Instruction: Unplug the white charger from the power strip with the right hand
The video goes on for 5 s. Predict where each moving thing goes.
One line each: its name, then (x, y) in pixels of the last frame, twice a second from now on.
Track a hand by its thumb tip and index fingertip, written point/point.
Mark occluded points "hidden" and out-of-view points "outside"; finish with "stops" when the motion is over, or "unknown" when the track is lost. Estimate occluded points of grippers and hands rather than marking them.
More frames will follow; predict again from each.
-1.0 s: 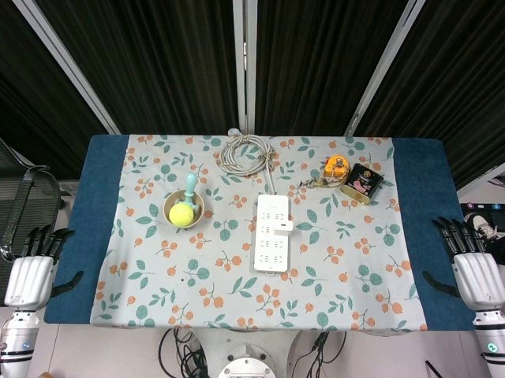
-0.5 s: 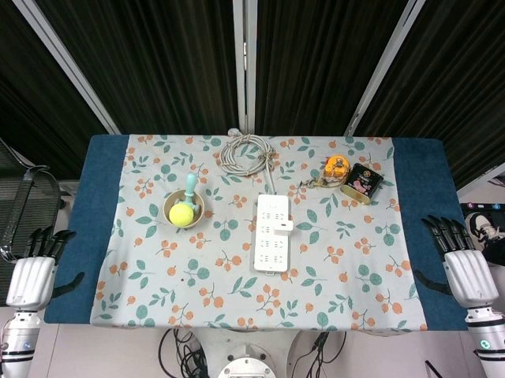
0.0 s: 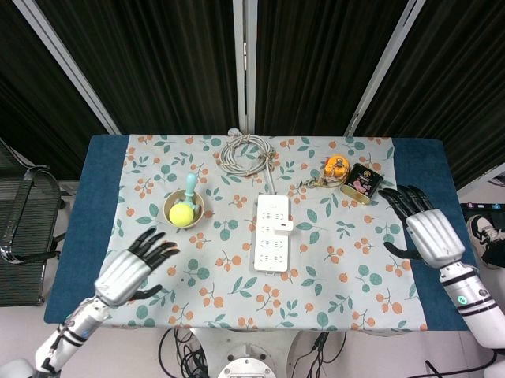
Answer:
white charger: (283, 227) (283, 227) (283, 227) (283, 227) (283, 227) (283, 226) (285, 224) (288, 220) (318, 226) stops
left robot hand: (161, 287)/(179, 251) (229, 301)/(261, 280) (250, 294)/(280, 270) (255, 290)/(284, 265) (256, 290)/(284, 265) (255, 289)/(283, 264) (255, 288)/(283, 263) (254, 287)/(282, 261) (241, 276)/(267, 244) (200, 250)/(215, 212) (108, 240)/(106, 195)
right robot hand: (385, 243)/(379, 191) (315, 237)/(294, 192) (289, 243)/(266, 200) (289, 243)/(267, 204) (284, 243)/(268, 215) (282, 234)/(274, 219) (283, 233)/(276, 217) (287, 229)/(281, 213) (316, 234)/(311, 218) (324, 238)/(313, 195) (376, 231)/(374, 182)

